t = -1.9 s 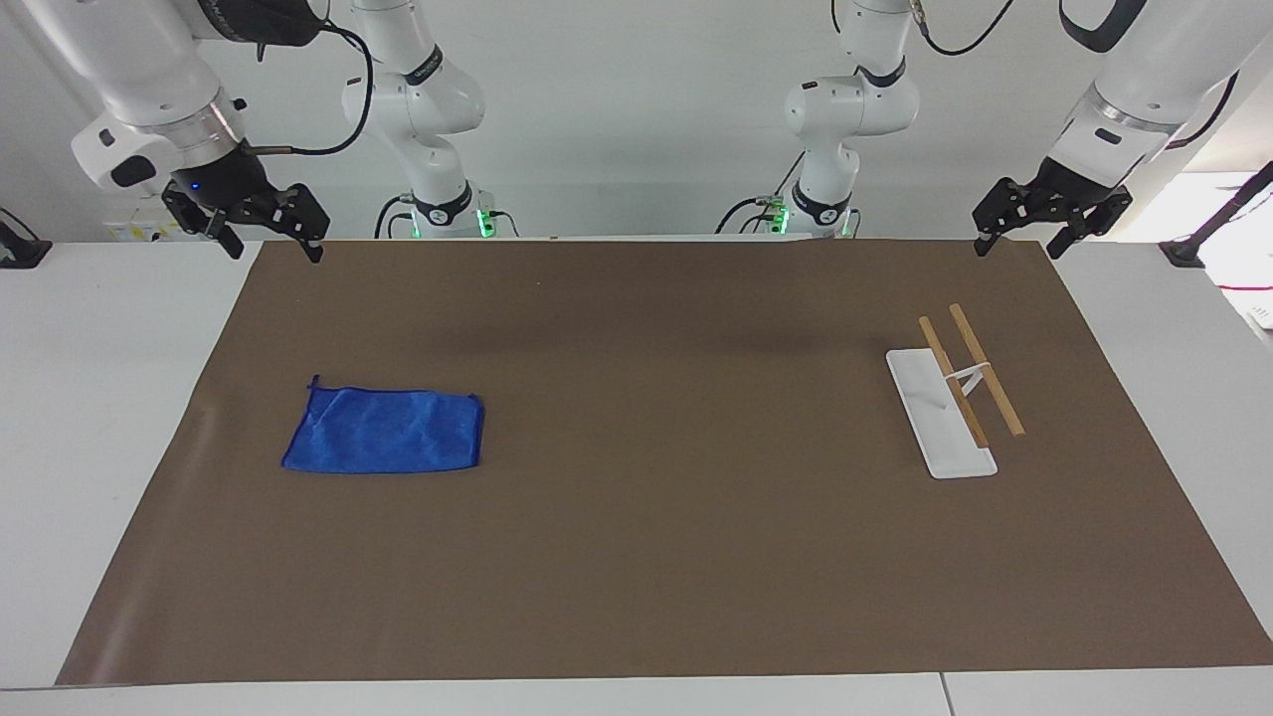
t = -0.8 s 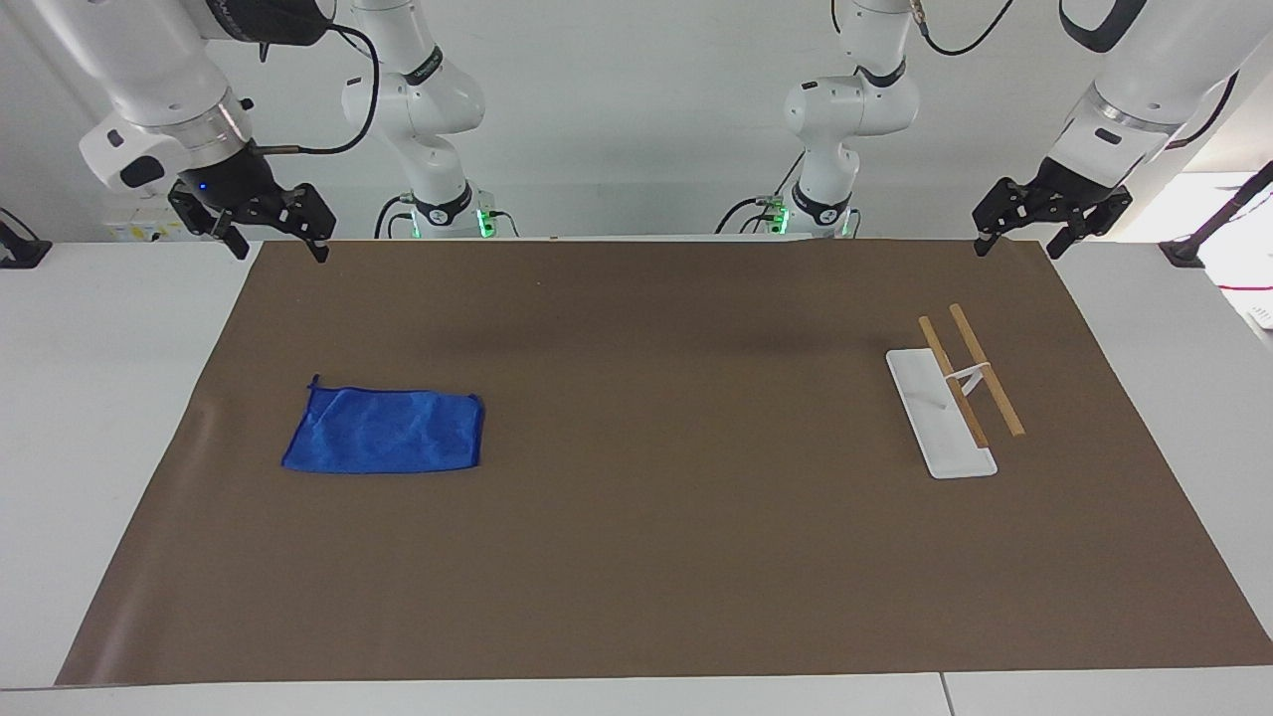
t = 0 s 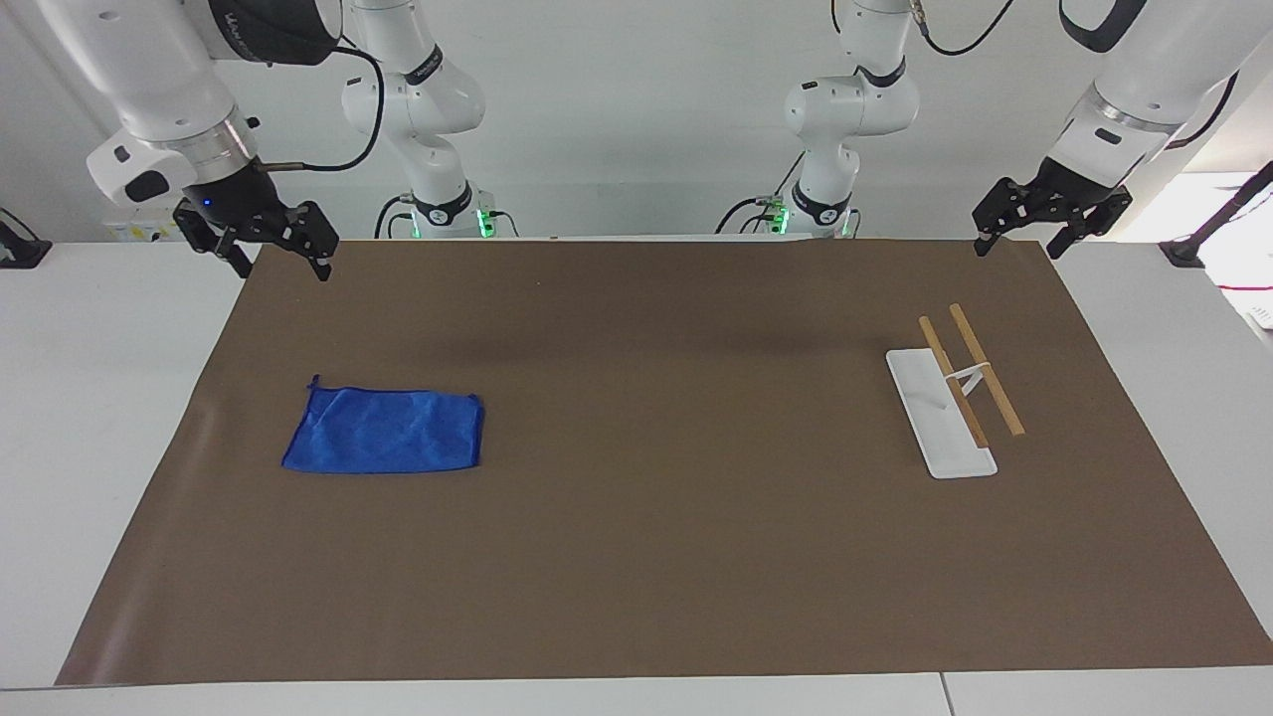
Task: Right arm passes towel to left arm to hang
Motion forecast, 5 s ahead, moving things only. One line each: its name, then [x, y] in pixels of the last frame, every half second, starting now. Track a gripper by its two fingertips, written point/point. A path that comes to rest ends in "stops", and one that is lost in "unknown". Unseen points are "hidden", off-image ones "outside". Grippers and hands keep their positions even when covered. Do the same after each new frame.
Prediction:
blue towel: [386, 432] [386, 432] [386, 432] [386, 432] [386, 432] [389, 427] [407, 409] [564, 392] [686, 359] [749, 327] [768, 323]
robot's left gripper: [984, 251]/[1051, 253] [984, 251]/[1051, 253] [984, 251]/[1051, 253] [984, 251]/[1051, 253] [984, 251]/[1051, 253] [984, 251]/[1051, 253] [984, 251]/[1051, 253] [984, 250]/[1051, 252] [983, 244]/[1049, 245] [931, 276]/[988, 270] [877, 327]/[896, 300]
robot's right gripper: [248, 273]/[322, 276] [288, 336]/[354, 334] [305, 404]/[364, 399] [321, 414]/[378, 408] [334, 426]/[373, 421] [353, 418]/[359, 417] [393, 378]/[400, 377] [545, 357]/[552, 357] [690, 334]/[695, 334] [746, 305]/[748, 308] [769, 295]/[770, 298]

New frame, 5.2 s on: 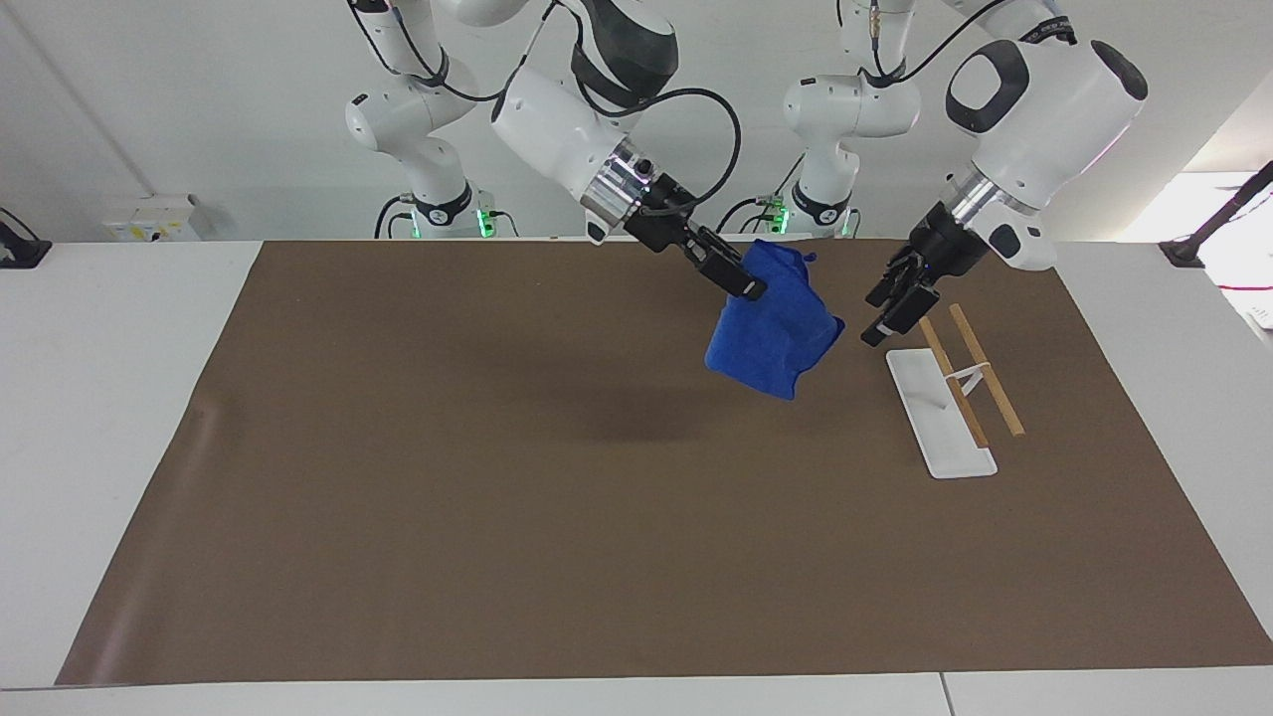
blue towel: [774, 322] [774, 322] [770, 324] [765, 323] [773, 330] [814, 359] [865, 369] [908, 372] [961, 379] [985, 382] [983, 387]
robot's left gripper: [871, 340]/[874, 305] [833, 369]/[809, 321] [827, 396]/[797, 347] [791, 381]/[782, 362] [803, 362]/[802, 361] [844, 361]/[844, 360] [898, 362]/[898, 360] [943, 368]/[943, 367] [1023, 369]/[1022, 368] [1074, 366]/[1073, 365] [1062, 369]/[1061, 368]
robot's right gripper: [767, 297]/[769, 299] [767, 298]/[768, 300] [766, 300]/[767, 302] [766, 300]/[767, 302] [766, 300]/[767, 302] [736, 315]/[748, 323] [590, 396]/[628, 392] [435, 417]/[493, 417] [316, 360]/[386, 361] [235, 251]/[311, 260] [245, 262]/[319, 271]

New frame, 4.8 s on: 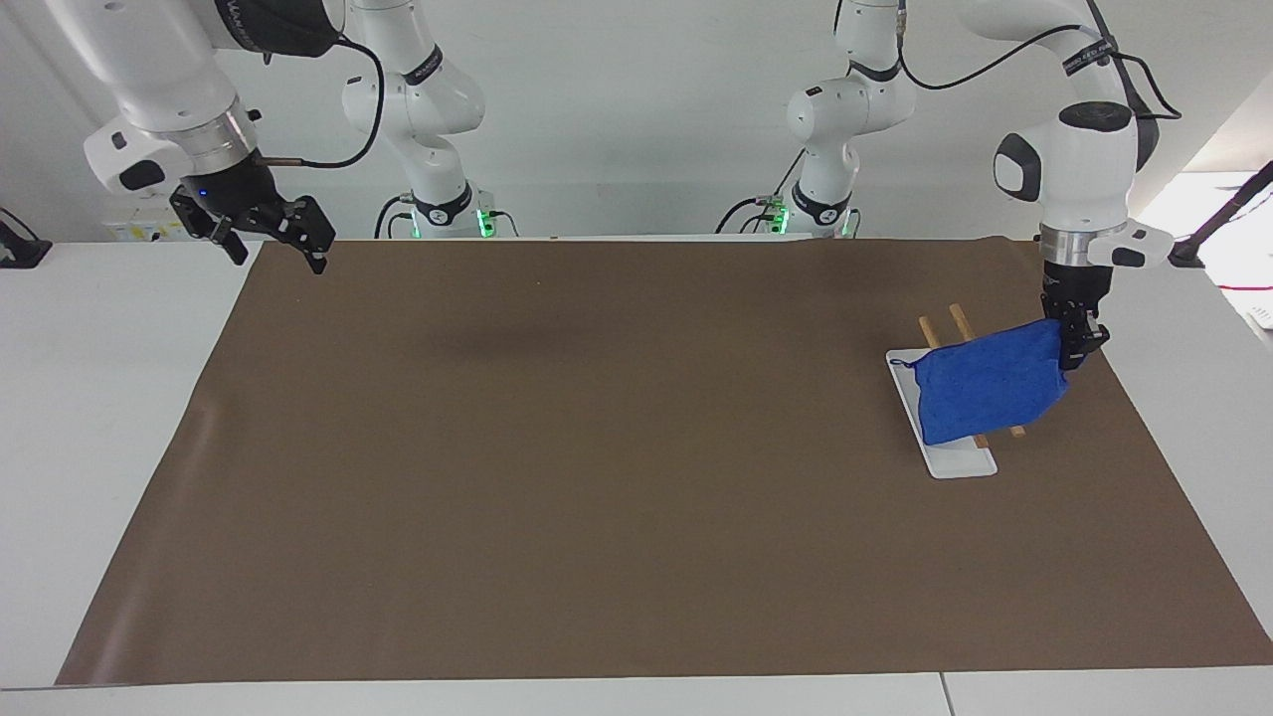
blue towel: [989, 382] [972, 396] stops
robot's left gripper: [1072, 367]/[1071, 366] [1073, 372]/[1060, 358] [1141, 378]/[1102, 342] [1095, 406]/[1072, 368] [1065, 406]/[1063, 371] [1046, 375]/[1069, 346] [996, 326]/[1056, 315] [968, 283]/[1032, 284] stops

